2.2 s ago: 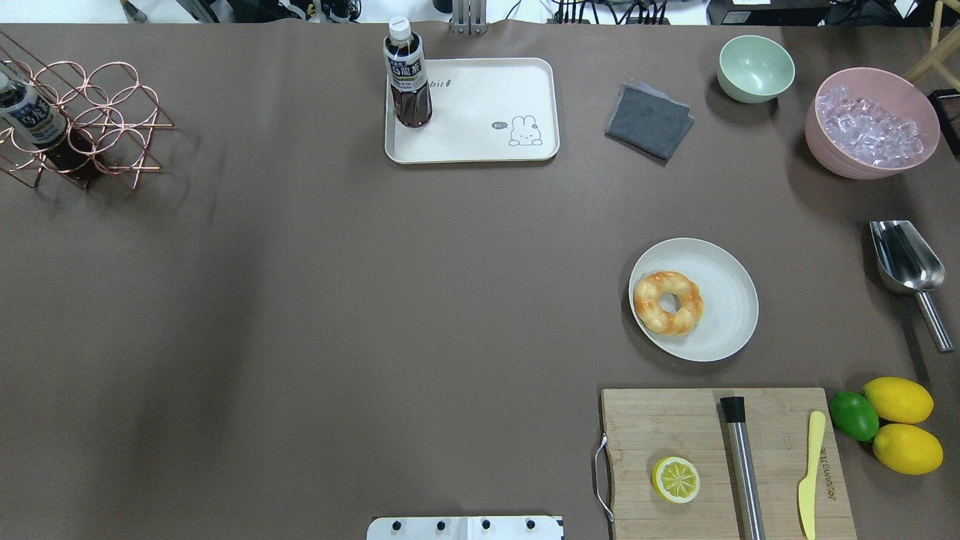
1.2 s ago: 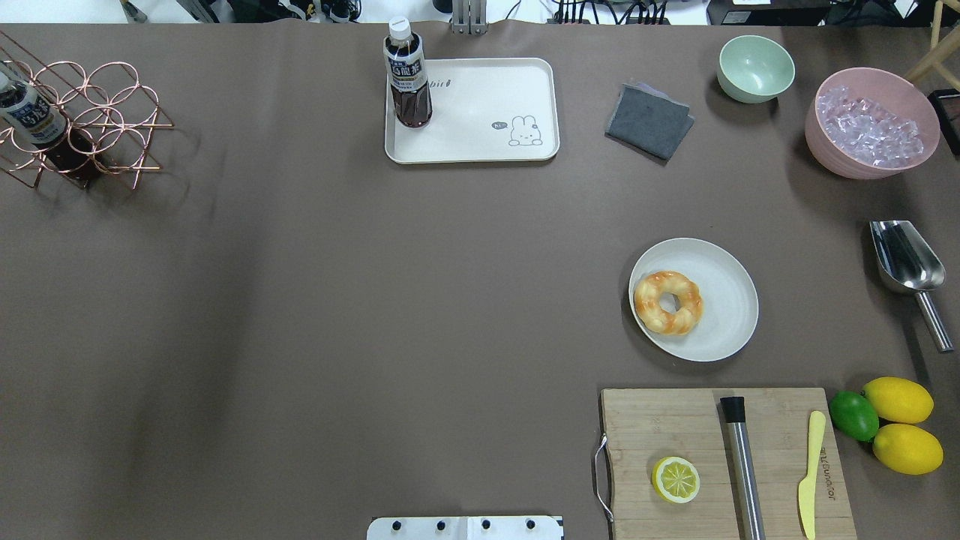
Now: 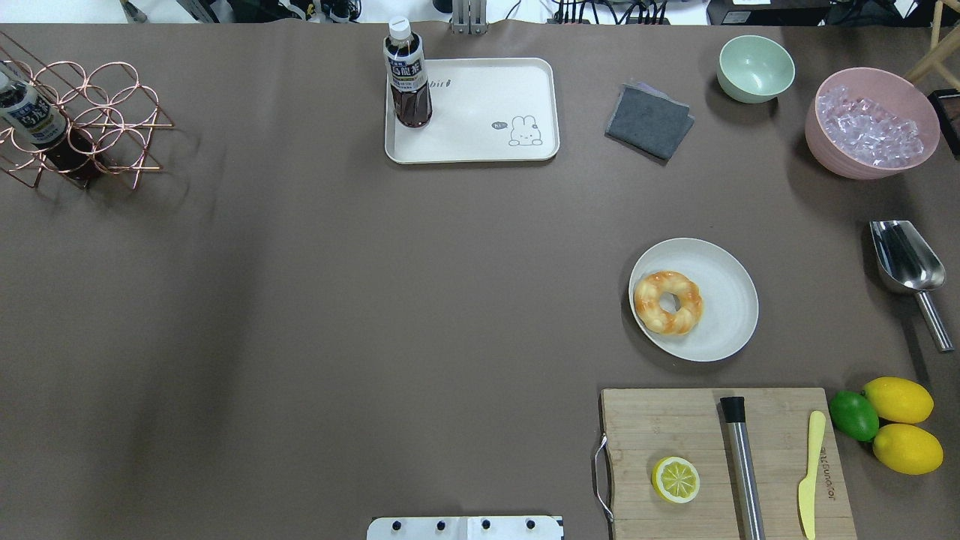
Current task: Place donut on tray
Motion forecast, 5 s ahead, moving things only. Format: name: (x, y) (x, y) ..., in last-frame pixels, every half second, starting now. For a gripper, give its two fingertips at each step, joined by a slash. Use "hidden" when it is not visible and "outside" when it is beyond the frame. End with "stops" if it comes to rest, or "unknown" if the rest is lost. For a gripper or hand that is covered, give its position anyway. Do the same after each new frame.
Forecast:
black robot gripper: outside outside outside outside outside outside outside outside (857, 218)/(871, 209) (780, 255)/(788, 246) (736, 279)/(740, 271)

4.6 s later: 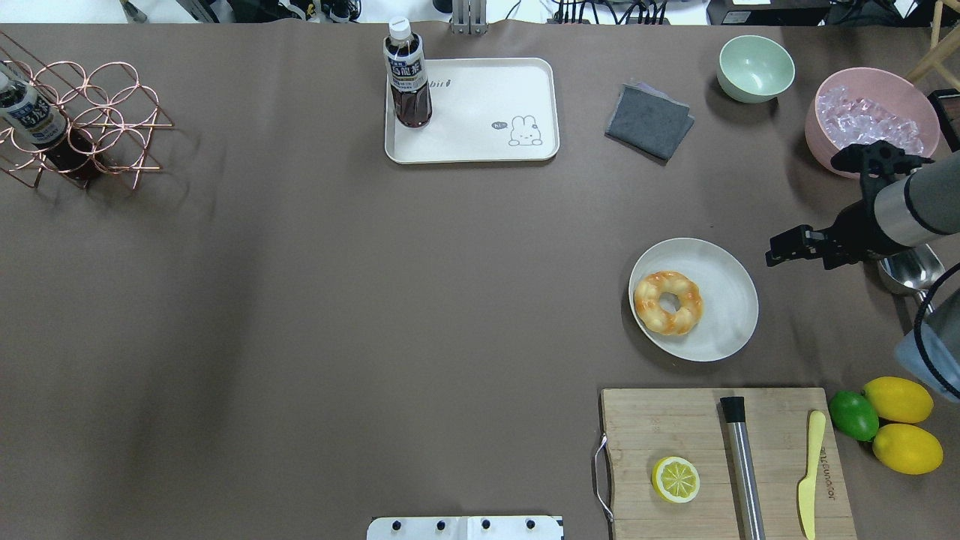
white round plate: (693, 299) (693, 299) (693, 299) (686, 298) (667, 288) (642, 242) (617, 197) (559, 131) (524, 97) (504, 82) (502, 102)
golden donut: (667, 303) (667, 303) (667, 303) (659, 301) (642, 286) (616, 240) (591, 194) (537, 129) (505, 96) (487, 80) (485, 98)
black robot gripper: (768, 261)/(775, 252) (731, 283)/(734, 275) (729, 287)/(734, 281) (733, 291)/(736, 288) (727, 286)/(730, 284) (703, 246)/(707, 244) (678, 206)/(683, 205) (617, 140)/(622, 139) (580, 108)/(584, 107) (556, 95)/(560, 94) (545, 98)/(562, 105)

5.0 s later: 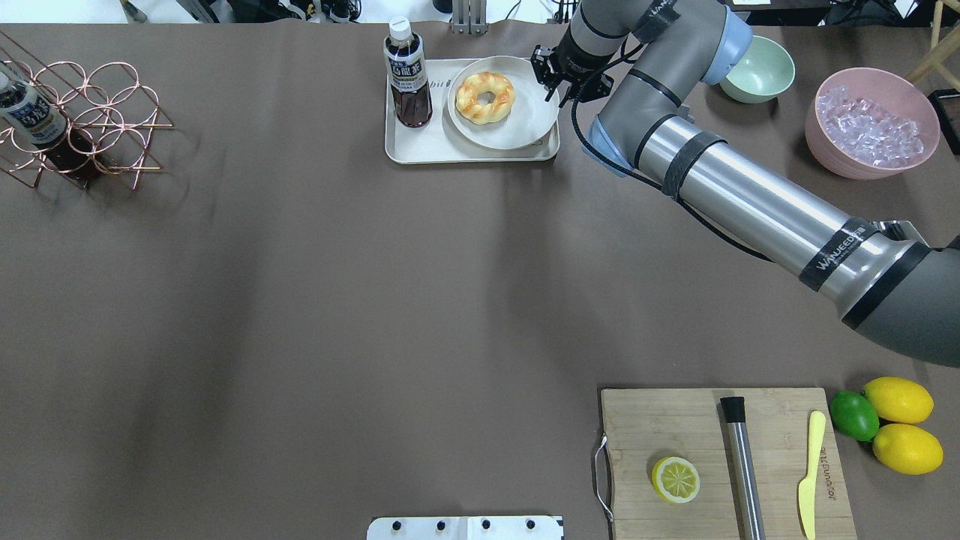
black robot gripper: (546, 99)/(561, 105) (536, 83)/(575, 103) (563, 77)/(611, 99) (645, 100)/(692, 110) (785, 147)/(819, 145) (946, 199)/(958, 191) outside outside outside outside outside

